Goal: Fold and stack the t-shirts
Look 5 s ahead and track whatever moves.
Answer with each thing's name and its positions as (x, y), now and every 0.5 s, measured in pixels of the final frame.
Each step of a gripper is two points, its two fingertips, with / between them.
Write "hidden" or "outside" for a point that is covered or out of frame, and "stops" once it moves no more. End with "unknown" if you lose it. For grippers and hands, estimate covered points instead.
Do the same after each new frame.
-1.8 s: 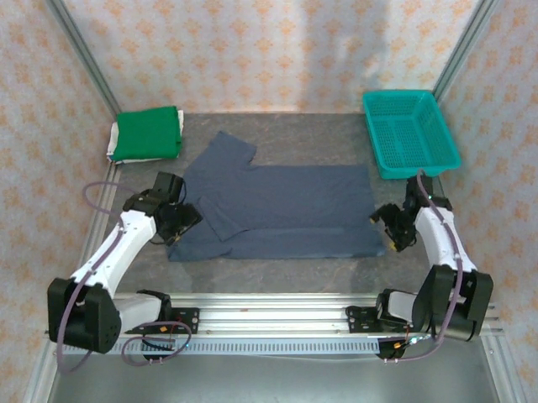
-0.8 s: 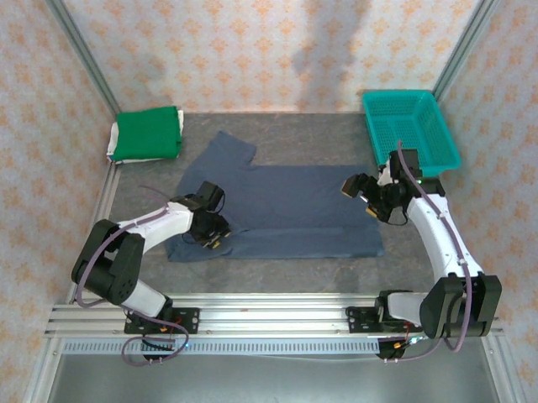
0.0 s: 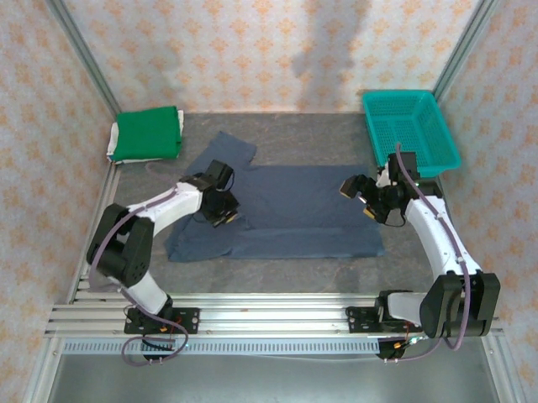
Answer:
dark blue t-shirt: (269, 207) (269, 207) (269, 207) (268, 210) (264, 218) stops
robot's left gripper: (232, 216)/(232, 216) (240, 194)/(256, 187) (212, 208)/(217, 205) (203, 235)/(206, 233) (194, 240)/(204, 234) (197, 143)/(217, 137) (198, 147)/(211, 144) (202, 148)/(214, 144) (209, 146)/(210, 146) (203, 149)/(203, 149) (201, 143)/(201, 143)
robot's right gripper: (344, 192)/(364, 210) (342, 192)/(362, 210) (339, 208)/(357, 219) (348, 230)/(358, 235) (343, 238)/(357, 244) (331, 176)/(358, 187) (338, 177)/(365, 187) (342, 185)/(370, 195) (349, 187)/(375, 195) (346, 177)/(366, 183) (348, 176)/(363, 182)

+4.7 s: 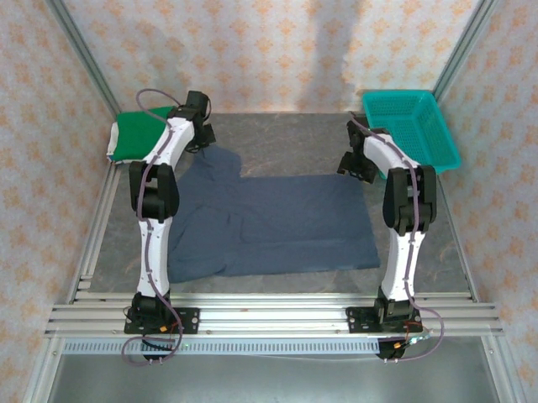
dark blue t-shirt: (262, 222) (264, 220) (267, 216) (270, 214) (273, 216) (276, 227) (277, 232) (278, 235) stops
robot's left gripper: (201, 144)/(201, 144) (200, 143)/(200, 143) (203, 140)/(203, 140) (204, 136)/(204, 136) (203, 151)/(203, 151) (196, 186)/(196, 186) (192, 224)/(192, 224) (187, 246)/(198, 239) (195, 218)/(216, 210) (214, 226)/(229, 225) (222, 227)/(231, 227)
robot's right gripper: (346, 174)/(364, 180) (350, 176)/(363, 181) (353, 171)/(360, 174) (358, 171)/(358, 171) (364, 169)/(364, 169) (371, 184)/(371, 184) (376, 211)/(376, 211) (370, 224)/(387, 232) (351, 203)/(379, 215) (341, 206)/(368, 218) (341, 207)/(368, 218)

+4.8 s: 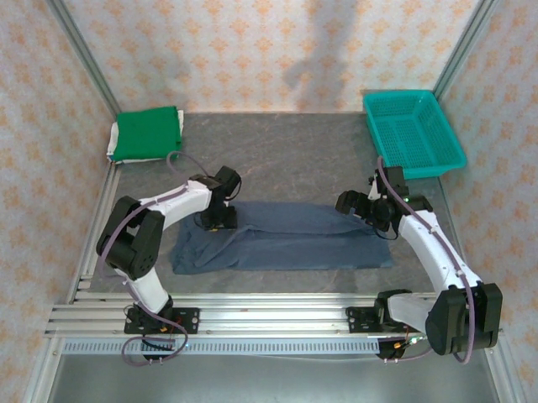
dark blue t-shirt: (278, 236) (278, 236) (277, 237) (276, 238) (275, 238) (270, 236) (270, 232) (275, 226) (281, 216) (286, 210) (288, 207)
robot's left gripper: (218, 227)/(230, 227) (229, 228)/(230, 228) (249, 250)/(252, 251) (224, 230)/(247, 228) (191, 241)/(206, 234) (184, 233)/(199, 227) (186, 223)/(201, 219) (193, 209)/(207, 206) (200, 183)/(213, 182) (227, 147)/(240, 144) (238, 131)/(249, 124)
robot's right gripper: (341, 206)/(368, 218) (341, 205)/(367, 216) (343, 203)/(370, 215) (343, 205)/(369, 217) (357, 220)/(375, 228) (375, 234)/(377, 235) (378, 218)/(388, 223) (376, 221)/(376, 221) (385, 227)/(385, 227) (375, 253)/(375, 253) (343, 262)/(347, 266)

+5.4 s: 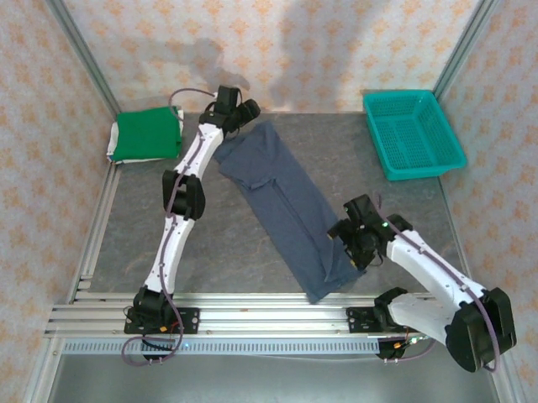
dark blue t-shirt: (288, 207) (288, 207) (287, 202) (286, 196) (286, 193) (286, 193) (286, 193) (285, 196) (285, 198) (284, 198) (284, 187)
robot's left gripper: (237, 120)/(253, 109) (230, 135)/(243, 130) (239, 160)/(248, 157) (260, 135)/(270, 130) (260, 135)/(276, 124) (243, 188)/(263, 181) (256, 260)/(272, 256) (265, 267)/(277, 263) (257, 269)/(259, 269) (252, 275)/(253, 275) (259, 251)/(259, 251)
robot's right gripper: (334, 238)/(352, 260) (327, 207)/(356, 218) (323, 223)/(351, 233) (308, 243)/(333, 259) (290, 237)/(316, 254) (311, 245)/(335, 255) (311, 260)/(329, 266) (312, 262)/(328, 268) (324, 268)/(324, 268) (327, 276)/(327, 276) (323, 251)/(323, 251)

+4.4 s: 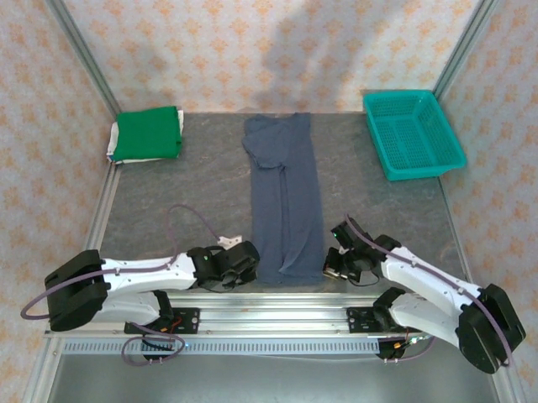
dark blue t-shirt: (284, 200) (284, 188) (283, 177) (283, 173) (284, 170) (285, 166) (285, 166) (285, 166) (285, 173) (286, 189) (287, 205)
robot's left gripper: (251, 272)/(252, 272) (260, 264)/(260, 264) (251, 207)/(251, 207) (255, 182)/(255, 182) (255, 174)/(255, 174) (254, 152)/(264, 145) (229, 161)/(248, 148) (246, 221)/(263, 210) (256, 216)/(268, 206) (263, 206)/(263, 206) (256, 238)/(257, 238)
robot's right gripper: (327, 272)/(327, 272) (327, 264)/(327, 264) (320, 207)/(320, 207) (322, 186)/(322, 186) (318, 174)/(318, 174) (310, 135)/(321, 145) (319, 156)/(338, 171) (316, 203)/(332, 215) (312, 203)/(324, 213) (317, 206)/(317, 206) (316, 245)/(316, 245)

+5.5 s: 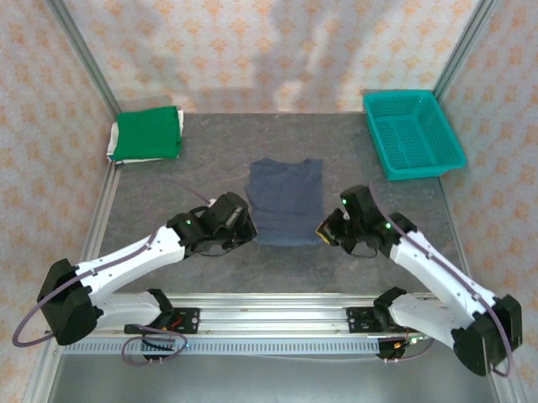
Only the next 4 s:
dark blue t-shirt: (287, 202) (286, 191) (286, 189) (285, 188) (285, 187) (285, 187) (287, 187) (283, 185) (254, 183)
robot's left gripper: (253, 232)/(253, 232) (251, 188)/(251, 188) (253, 174)/(253, 174) (249, 144)/(265, 133) (230, 153)/(252, 147) (238, 167)/(259, 163) (252, 165)/(271, 161) (263, 166)/(265, 166) (231, 159)/(231, 159)
robot's right gripper: (320, 233)/(320, 233) (320, 188)/(320, 188) (317, 176)/(317, 176) (319, 120)/(331, 135) (320, 166)/(344, 179) (325, 190)/(349, 202) (325, 190)/(349, 203) (325, 187)/(348, 201) (323, 178)/(344, 193)

